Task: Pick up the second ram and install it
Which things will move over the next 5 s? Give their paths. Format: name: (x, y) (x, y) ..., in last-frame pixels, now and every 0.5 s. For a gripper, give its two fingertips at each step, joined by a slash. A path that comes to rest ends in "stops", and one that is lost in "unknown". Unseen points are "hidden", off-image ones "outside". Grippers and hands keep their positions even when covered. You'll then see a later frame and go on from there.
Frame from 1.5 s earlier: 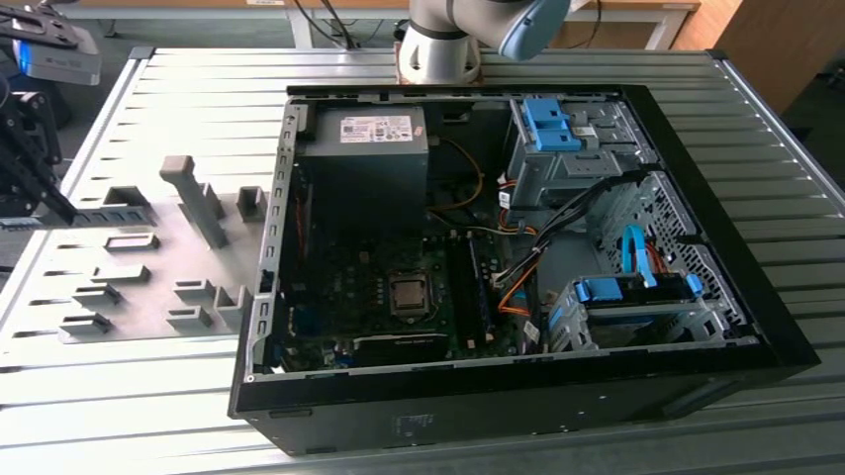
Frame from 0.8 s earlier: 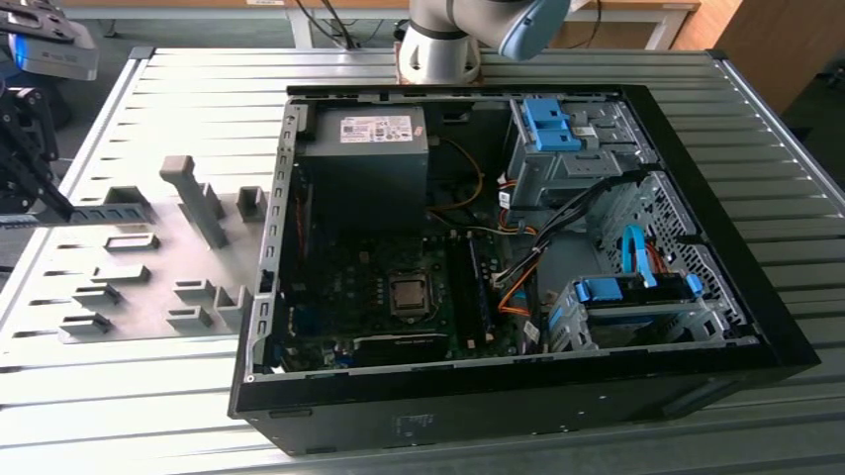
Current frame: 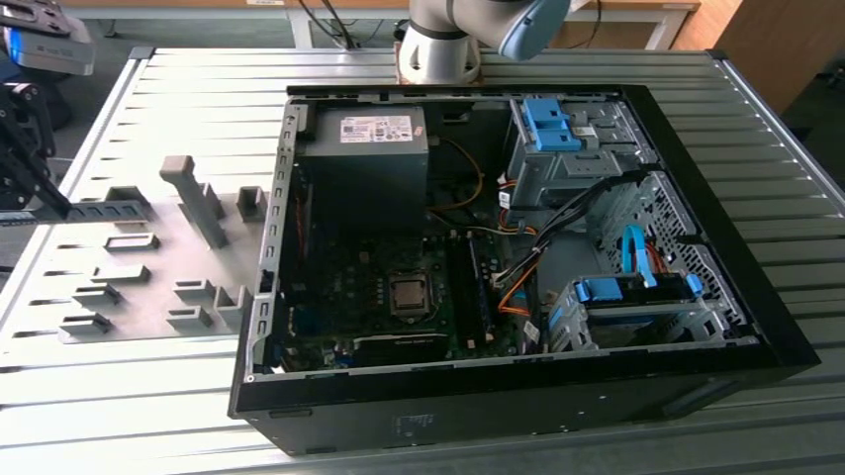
blue RAM stick: (66, 212) (64, 211) (63, 209) (61, 207) (59, 205) (57, 203) (55, 201) (53, 199) (51, 197) stops
gripper: (63, 217)/(61, 221) (61, 216)/(59, 219) (59, 214)/(58, 217) (57, 212)/(56, 216) (56, 210)/(54, 214) (54, 209)/(52, 212) (52, 207)/(50, 210) (50, 205)/(48, 208) (48, 203)/(46, 206) stops

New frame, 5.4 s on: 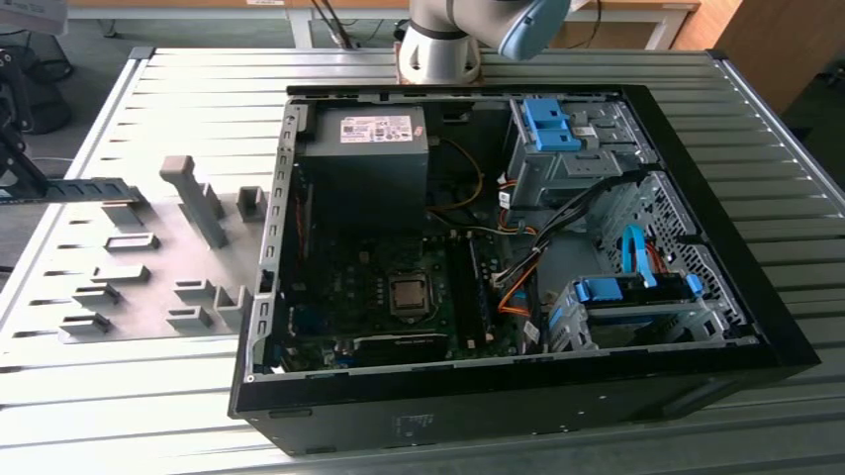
blue RAM stick: (45, 191) (43, 189) (41, 188) (40, 187) (36, 183) (29, 174) (20, 163) (12, 154) (7, 148) stops
gripper: (42, 197)/(40, 200) (40, 195)/(38, 198) (38, 193)/(36, 197) (37, 192)/(35, 196) (33, 189)/(31, 192) (26, 181)/(24, 185) (15, 171)/(13, 175) (3, 159)/(1, 163) stops

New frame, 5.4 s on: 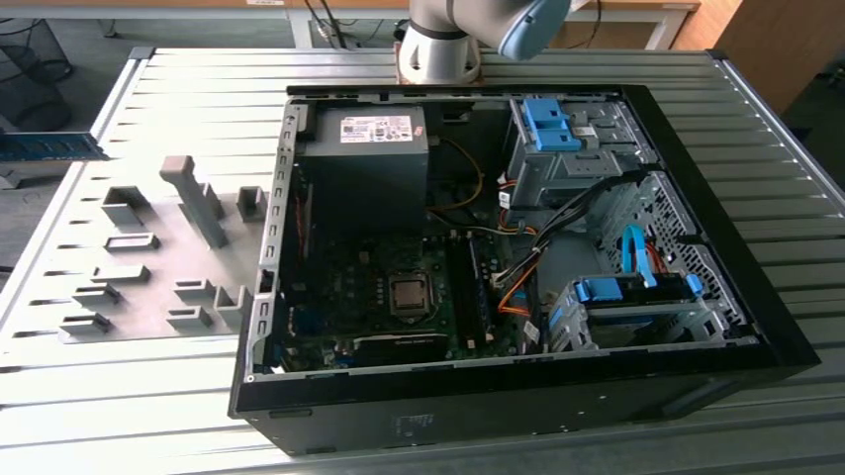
blue RAM stick: (8, 148) (21, 147) (34, 146) (47, 146) (58, 146) (67, 146) (83, 146) (99, 146) (114, 145) (127, 145) (140, 145)
gripper: (1, 155)/outside (15, 155)/(13, 159) (29, 155)/(27, 158) (40, 154)/(38, 158) (50, 154)/(48, 158) (63, 154)/(61, 158) (80, 154)/(78, 157) (96, 153)/(94, 157) (111, 153)/(109, 157) (125, 153)/(124, 156) (139, 153)/(138, 156)

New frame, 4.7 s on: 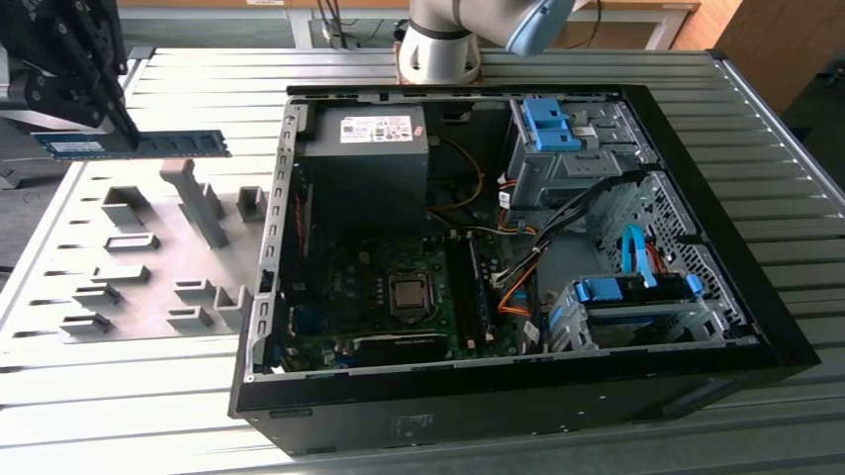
blue RAM stick: (132, 145) (146, 145) (152, 145) (152, 145) (153, 145) (161, 144) (173, 144) (193, 143) (214, 143) (234, 142) (254, 141)
gripper: (131, 153)/(129, 156) (144, 152)/(143, 156) (150, 152)/(148, 156) (150, 152)/(149, 156) (150, 152)/(149, 156) (155, 152)/(153, 156) (168, 152)/(167, 155) (186, 152)/(185, 155) (207, 151)/(206, 155) (228, 151)/(227, 154) (248, 150)/(247, 154)

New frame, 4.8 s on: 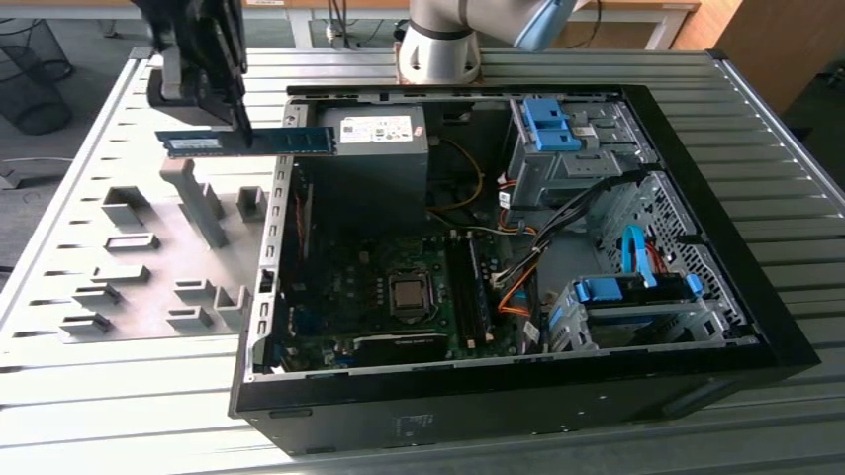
blue RAM stick: (247, 141) (264, 141) (282, 141) (301, 140) (318, 140) (334, 140) (351, 139) (369, 139) (389, 138) (410, 138) (425, 137)
gripper: (240, 150)/(239, 154) (258, 150)/(258, 153) (276, 150)/(275, 153) (294, 149)/(293, 152) (310, 149)/(310, 152) (326, 148)/(326, 152) (343, 148)/(343, 151) (361, 147)/(361, 151) (379, 147)/(379, 150) (399, 147)/(399, 150) (422, 146)/(422, 149)

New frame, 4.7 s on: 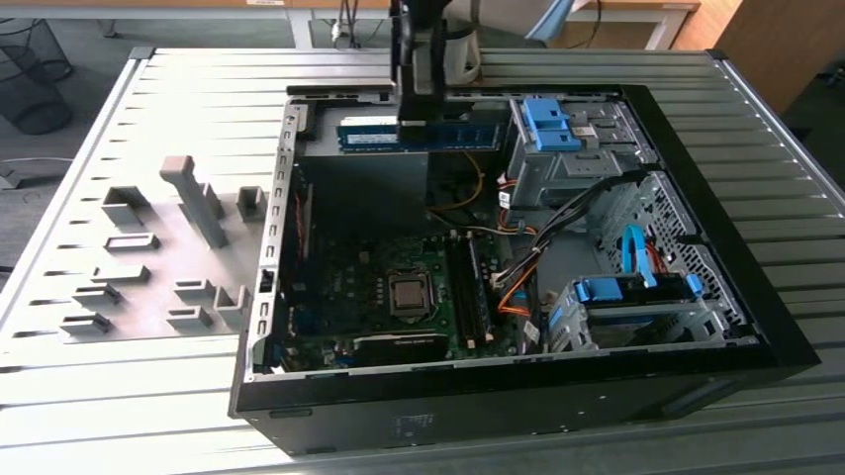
blue RAM stick: (419, 137) (429, 137) (440, 137) (451, 137) (462, 137) stops
gripper: (408, 146)/(408, 150) (432, 146)/(433, 149) (454, 145)/(454, 148) stops

